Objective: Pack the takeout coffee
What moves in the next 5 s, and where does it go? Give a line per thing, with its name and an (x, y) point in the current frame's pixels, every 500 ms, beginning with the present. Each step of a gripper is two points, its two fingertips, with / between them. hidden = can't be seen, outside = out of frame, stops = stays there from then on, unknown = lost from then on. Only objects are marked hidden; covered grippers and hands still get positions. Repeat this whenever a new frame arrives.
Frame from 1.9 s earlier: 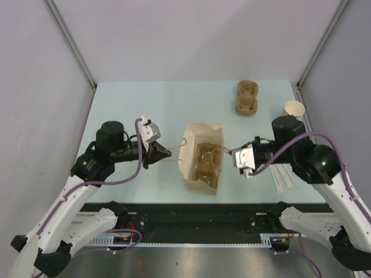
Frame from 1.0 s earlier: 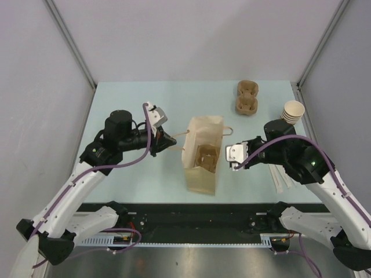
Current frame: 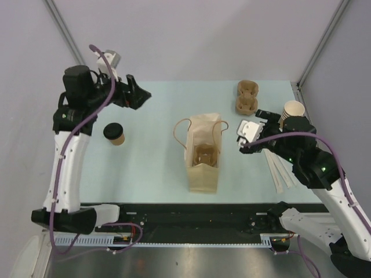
robot's left gripper: (133, 88)/(151, 94) (109, 121)/(127, 118) (96, 125)/(115, 121) (100, 130)/(117, 124) (102, 132)/(119, 125) (104, 131)/(120, 125) (104, 131)/(121, 124) (104, 131)/(120, 124) (107, 137)/(123, 130) (106, 135)/(122, 127) (106, 133)/(122, 126)
robot's right gripper: (244, 133)/(253, 112) (250, 117)/(270, 105) (248, 117)/(269, 109) (248, 117)/(269, 110) stops

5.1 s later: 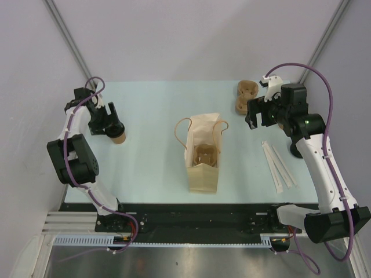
brown paper bag: (203, 153) (203, 153) (203, 153) (203, 153) (203, 153) (203, 153) (204, 153) (204, 153) (203, 155) (203, 154) (194, 148)
coffee cup with black lid: (115, 133) (115, 133) (115, 133) (117, 132) (125, 120) (141, 104) (178, 103) (197, 124) (199, 130) (202, 143) (196, 136)
robot's left gripper: (106, 133)/(122, 126) (106, 133)/(122, 126) (107, 133)/(122, 127) (108, 131)/(123, 127) (115, 119)/(129, 120) (130, 94)/(142, 105) (174, 98)/(179, 120) (189, 113)/(191, 135) (194, 120)/(198, 139) (201, 132)/(205, 150) (191, 125)/(197, 141)
robot's right gripper: (247, 119)/(267, 112) (247, 119)/(267, 112) (247, 119)/(267, 112) (245, 112)/(265, 105) (219, 97)/(231, 83) (204, 116)/(208, 105) (203, 114)/(203, 114) (202, 114)/(202, 114) (207, 115)/(207, 115) (211, 112)/(211, 112) (219, 123)/(219, 123)

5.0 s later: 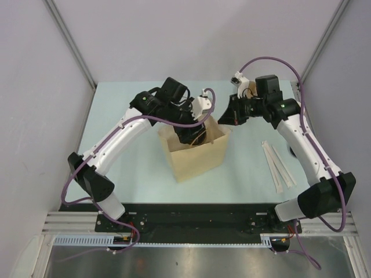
brown paper bag: (194, 148) (198, 145) (198, 145) (199, 145) (200, 146) (200, 147) (197, 149) (190, 157) (190, 156) (190, 157) (190, 161)
robot's left gripper: (192, 125)/(197, 141) (190, 130)/(195, 146) (190, 131)/(196, 146) (189, 136)/(195, 151) (192, 142)/(195, 159) (190, 145)/(193, 163) (185, 144)/(189, 162) (179, 148)/(183, 165) (185, 142)/(189, 160) (188, 145)/(192, 163) (192, 150)/(193, 169)
robot's right gripper: (218, 122)/(218, 122) (218, 132)/(225, 127) (210, 141)/(212, 138) (220, 149)/(225, 142) (222, 127)/(233, 115) (210, 130)/(217, 117) (207, 127)/(207, 127) (205, 138)/(205, 138) (204, 140)/(204, 140) stops

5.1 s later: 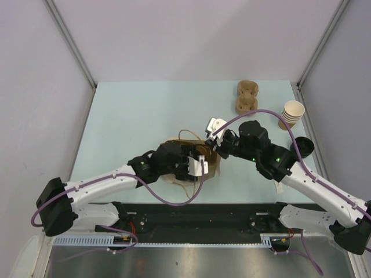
brown paper bag: (190, 161) (191, 161) (190, 160) (190, 159) (189, 158) (189, 157) (192, 148) (195, 140) stops
robot's left gripper: (192, 150)/(194, 169) (194, 151)/(195, 169) (196, 149)/(197, 167) (196, 149)/(197, 167) (197, 150)/(198, 168) (197, 149)/(198, 167) (198, 146)/(199, 163) (201, 143)/(202, 160) (202, 143)/(203, 160) (202, 142)/(204, 158) (201, 140)/(203, 159)
robot's right gripper: (206, 141)/(206, 141) (204, 143)/(204, 143) (203, 143)/(203, 143) (202, 144)/(202, 144) (202, 143)/(202, 143) (204, 137)/(204, 137) (205, 127)/(205, 127) (206, 122)/(206, 122) stops

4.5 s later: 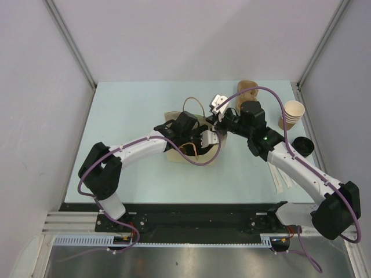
robot's left gripper: (202, 142)/(204, 159) (201, 140)/(203, 159) (200, 140)/(202, 160) (203, 135)/(205, 155) (203, 124)/(205, 145) (198, 121)/(201, 137) (191, 110)/(195, 120) (171, 95)/(183, 105) (153, 89)/(170, 97) (147, 96)/(164, 102) (149, 102)/(165, 106)
robot's right gripper: (206, 119)/(206, 119) (206, 119)/(206, 119) (206, 119)/(206, 119) (206, 119)/(206, 119) (207, 118)/(207, 118) (207, 117)/(207, 117) (206, 117)/(206, 117) (203, 119)/(207, 113) (216, 98)/(225, 88) (260, 129)/(273, 123) (274, 154)/(278, 152)

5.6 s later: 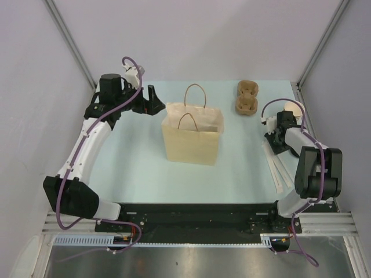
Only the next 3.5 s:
white wrapped straw: (284, 166) hidden (289, 137) (262, 131) (227, 123) (192, 115) (184, 121) (181, 122)
robot's left gripper: (148, 102)/(164, 106) (148, 102)/(164, 105) (147, 101)/(163, 105) (141, 98)/(158, 104) (137, 103)/(155, 108) (136, 104)/(154, 109) (137, 108)/(154, 112) (126, 103)/(144, 107)
robot's right gripper: (276, 153)/(279, 152) (278, 153)/(278, 153) (281, 125)/(281, 125) (245, 83)/(245, 83) (194, 63)/(194, 63) (183, 103)/(183, 103) (187, 110)/(190, 104) (218, 84)/(238, 71)

